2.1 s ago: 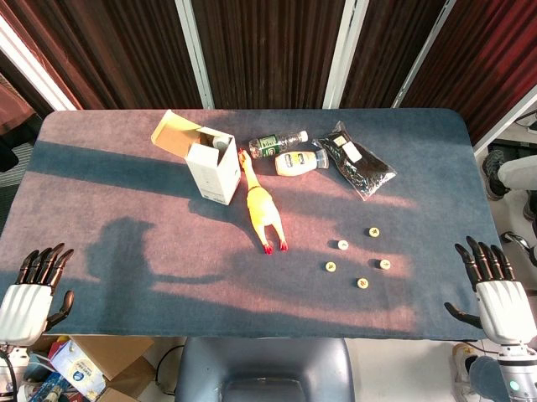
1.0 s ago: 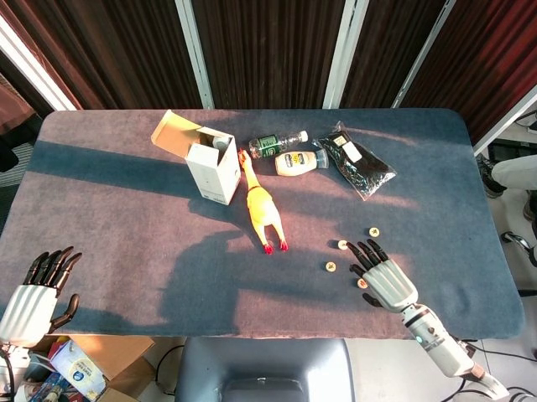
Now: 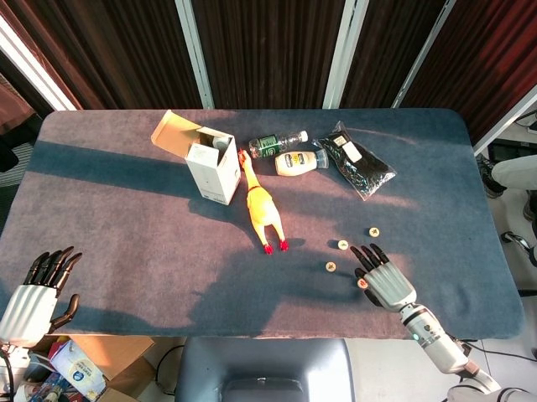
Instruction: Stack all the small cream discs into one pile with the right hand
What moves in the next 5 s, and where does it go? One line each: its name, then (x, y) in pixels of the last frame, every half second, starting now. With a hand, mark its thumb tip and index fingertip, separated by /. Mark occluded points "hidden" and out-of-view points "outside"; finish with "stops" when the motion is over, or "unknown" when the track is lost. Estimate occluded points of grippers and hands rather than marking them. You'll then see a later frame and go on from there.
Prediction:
small cream disc: (362, 283) (363, 285) (373, 276) (390, 263) stops
small cream disc: (331, 266) (331, 266) (331, 266) (331, 266) (331, 266) (331, 266) (331, 266) (331, 267) (332, 267) (348, 265) (390, 266)
right robot hand: (365, 290)/(357, 276) (365, 290)/(358, 278) (374, 281)/(369, 269) (390, 269)/(387, 256) (388, 269)/(384, 257) (386, 270)/(379, 252) (357, 269)/(349, 252) (337, 271)/(330, 257) (334, 273)/(329, 261) (350, 271)/(344, 259) (391, 273)/(387, 260)

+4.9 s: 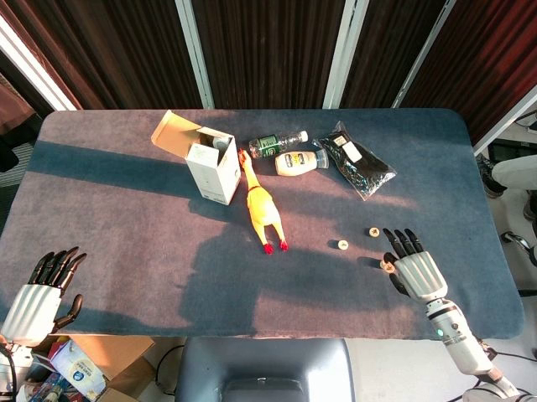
small cream disc: (343, 245) (343, 245) (343, 245) (343, 245) (343, 245) (343, 245) (343, 245) (344, 245) (355, 248) (388, 261) (394, 259)
right robot hand: (391, 274)/(386, 261) (393, 268)/(389, 256) (391, 268)/(388, 255) (391, 269)/(385, 252) (383, 258)/(376, 240) (355, 248)/(348, 231) (347, 250)/(341, 236) (345, 250)/(341, 238) (355, 255)/(351, 243) (389, 268)/(385, 255) (394, 265)/(390, 253)

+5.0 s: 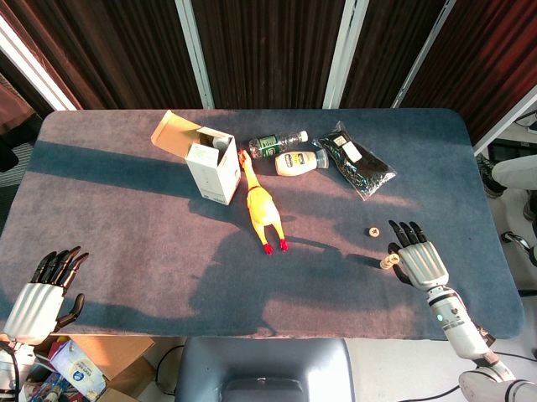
small cream disc: (374, 232) (374, 232) (374, 232) (374, 232) (374, 232) (374, 232) (374, 232) (371, 238) (376, 260) (400, 259) (395, 257)
right robot hand: (394, 265)/(390, 253) (392, 266)/(387, 254) (395, 262)/(389, 246) (396, 241)/(391, 224) (384, 235)/(379, 218) (378, 238)/(373, 222) (375, 238)/(371, 226) (371, 244)/(368, 232) (376, 266)/(372, 254) (400, 265)/(396, 252) (394, 264)/(391, 251)

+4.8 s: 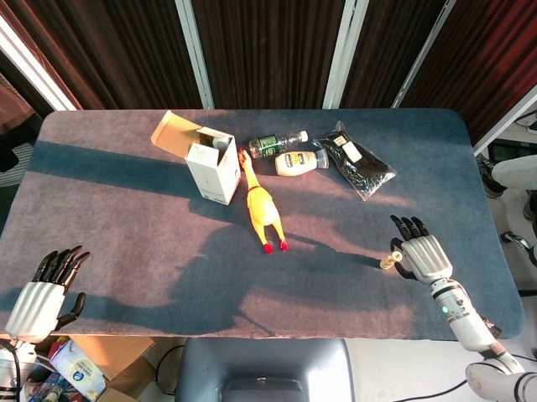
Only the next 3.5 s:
right robot hand: (396, 263)/(393, 250) (392, 265)/(388, 253) (392, 265)/(387, 251) (388, 268)/(381, 253) (388, 272)/(381, 256) (390, 272)/(383, 253) (403, 278)/(398, 246) (423, 289)/(423, 240)

